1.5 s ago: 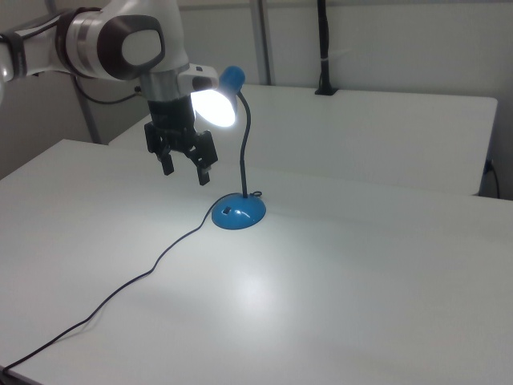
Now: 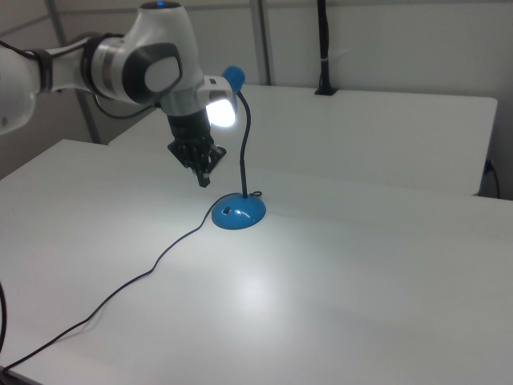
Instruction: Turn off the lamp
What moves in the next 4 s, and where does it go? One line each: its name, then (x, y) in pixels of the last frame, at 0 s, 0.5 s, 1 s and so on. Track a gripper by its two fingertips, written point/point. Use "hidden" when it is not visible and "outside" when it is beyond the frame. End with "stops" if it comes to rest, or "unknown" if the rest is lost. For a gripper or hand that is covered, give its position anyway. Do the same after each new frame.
black robot gripper: (203, 186)/(206, 186) (215, 199)/(218, 199) (223, 206)/(227, 206) (222, 210)/(225, 210) (220, 213)/(224, 213) (221, 214)/(224, 214) (221, 215)/(224, 215) (198, 199)/(206, 201) (169, 178)/(183, 183)

